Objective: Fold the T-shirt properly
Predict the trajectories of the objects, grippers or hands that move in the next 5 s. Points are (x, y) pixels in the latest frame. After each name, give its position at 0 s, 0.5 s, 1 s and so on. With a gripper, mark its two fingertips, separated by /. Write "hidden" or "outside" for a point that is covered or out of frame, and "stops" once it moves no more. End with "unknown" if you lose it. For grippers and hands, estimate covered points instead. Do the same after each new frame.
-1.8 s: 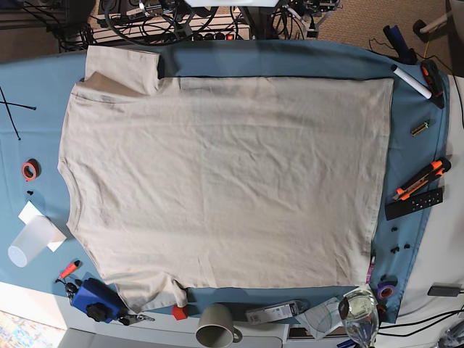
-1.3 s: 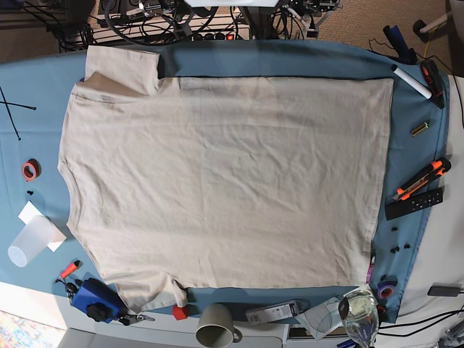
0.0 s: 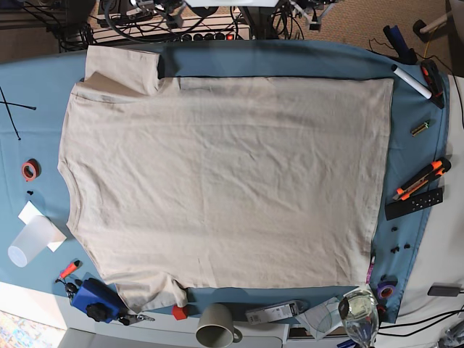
robot's left gripper: (301, 7)/(300, 7) outside outside outside outside (325, 14)/(324, 13) (344, 70)/(343, 69) (366, 90)/(350, 87) stops
robot's right gripper: outside outside outside outside outside (103, 33)/(102, 33) (100, 56)/(99, 56) (96, 67)/(95, 68) (105, 69)/(85, 77) (75, 75)/(56, 76) (87, 66)/(75, 63)

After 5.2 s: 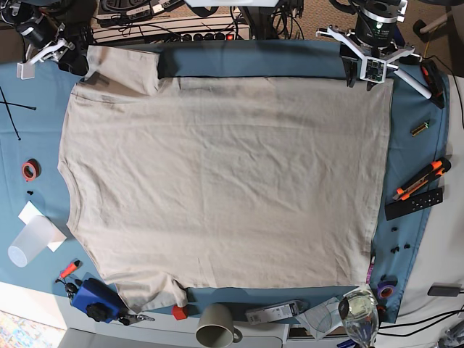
beige T-shirt: (221, 180) (221, 180) (221, 180) (221, 180) (221, 180) (221, 180) (220, 180) (218, 172) (216, 159) (217, 155) (219, 153)
robot's left gripper: (367, 90)/(350, 86) (367, 90)/(350, 86) (368, 102)/(351, 98) (392, 113)/(369, 113) (411, 113)/(392, 116) (404, 104)/(387, 108) (374, 99)/(360, 102) (362, 95)/(360, 95) (368, 72)/(366, 72) (393, 61)/(391, 61) (394, 77)/(393, 77)
robot's right gripper: (90, 64)/(80, 61) (111, 67)/(101, 66) (116, 69)/(105, 68) (117, 68)/(106, 67) (118, 68)/(107, 67) (118, 68)/(107, 67) (118, 68)/(107, 67) (117, 62)/(116, 62) (86, 50)/(86, 50) (77, 31)/(77, 31) (73, 47)/(73, 47)

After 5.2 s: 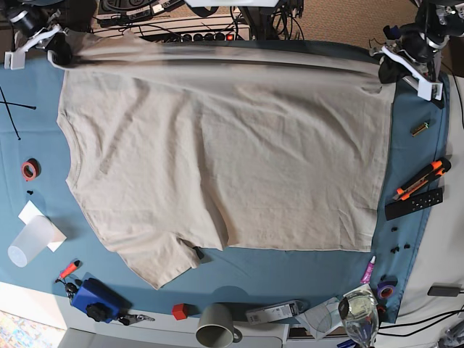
beige T-shirt: (220, 152) (220, 164) (220, 173) (220, 180) (220, 183) (219, 185) stops
robot's left gripper: (388, 84)/(386, 84) (393, 95)/(391, 95) (389, 121)/(388, 121) (387, 141)/(385, 141) (384, 158)/(383, 158) (379, 170)/(378, 170) (383, 177)/(378, 178) (394, 173)/(381, 175) (390, 170)/(373, 173) (394, 154)/(377, 157) (387, 148)/(373, 151)
robot's right gripper: (70, 55)/(69, 55) (74, 80)/(73, 80) (78, 101)/(77, 101) (81, 134)/(80, 134) (84, 147)/(83, 147) (89, 158)/(88, 158) (88, 160)/(87, 160) (73, 170)/(65, 169) (80, 167)/(68, 165) (69, 175)/(56, 174) (47, 157)/(36, 154)

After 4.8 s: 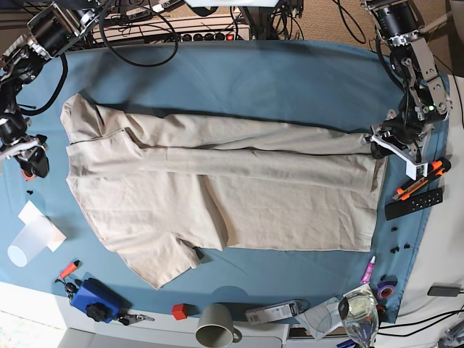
beige T-shirt: (218, 186) (218, 186) (218, 186) (218, 186) (218, 186) (218, 186) (218, 186) (218, 186) (218, 186) (223, 175) (225, 163)
robot's left gripper: (389, 152)/(373, 156) (380, 149)/(366, 151) (380, 151)/(365, 153) (381, 152)/(366, 153) (381, 151)/(366, 153) (374, 148)/(373, 148) (386, 153)/(373, 155) (372, 157)/(365, 159) (367, 149)/(364, 149) (383, 130)/(381, 130) (391, 100)/(389, 101)
robot's right gripper: (48, 169)/(37, 165) (50, 152)/(39, 149) (78, 122)/(67, 118) (70, 114)/(58, 109) (81, 117)/(68, 113) (83, 118)/(76, 116) (85, 117)/(77, 114) (84, 116)/(77, 114) (82, 115)/(81, 115) (75, 101)/(74, 100) (62, 85)/(60, 85)

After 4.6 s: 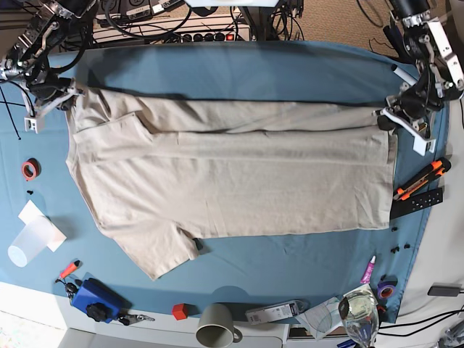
beige T-shirt: (224, 172) (225, 161) (225, 151) (225, 149) (225, 149) (225, 149) (225, 149) (225, 149) (226, 148) (228, 146) (230, 143)
robot's left gripper: (384, 125)/(382, 125) (392, 97)/(389, 97) (394, 97)/(387, 99) (403, 107)/(394, 108) (406, 110)/(397, 111) (408, 123)/(398, 123) (407, 123)/(396, 123) (405, 124)/(395, 124) stops
robot's right gripper: (72, 98)/(70, 98) (62, 84)/(60, 84) (68, 85)/(61, 84) (66, 85)/(58, 84) (40, 111)/(29, 110) (45, 179)/(32, 179) (83, 222)/(71, 223) (109, 202)/(97, 204) (106, 192)/(105, 192) (103, 175)/(102, 176) (96, 152)/(95, 152)

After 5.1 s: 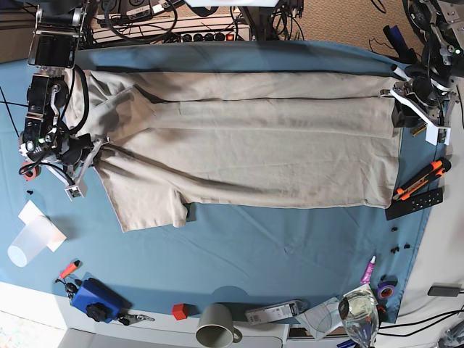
robot's left gripper: (405, 128)/(395, 128) (405, 128)/(395, 128) (405, 128)/(395, 128) (405, 128)/(395, 128) (413, 170)/(399, 168) (384, 198)/(370, 197) (382, 194)/(369, 194) (376, 194)/(375, 194) (373, 196)/(371, 196) (378, 194)/(377, 194) (386, 181)/(385, 181)
robot's right gripper: (95, 153)/(93, 153) (91, 196)/(78, 200) (99, 219)/(88, 219) (137, 211)/(126, 210) (137, 206)/(126, 206) (136, 204)/(126, 204) (136, 204)/(125, 203) (127, 201)/(127, 201) (114, 196)/(114, 196) (107, 197)/(106, 197) (95, 193)/(95, 193)

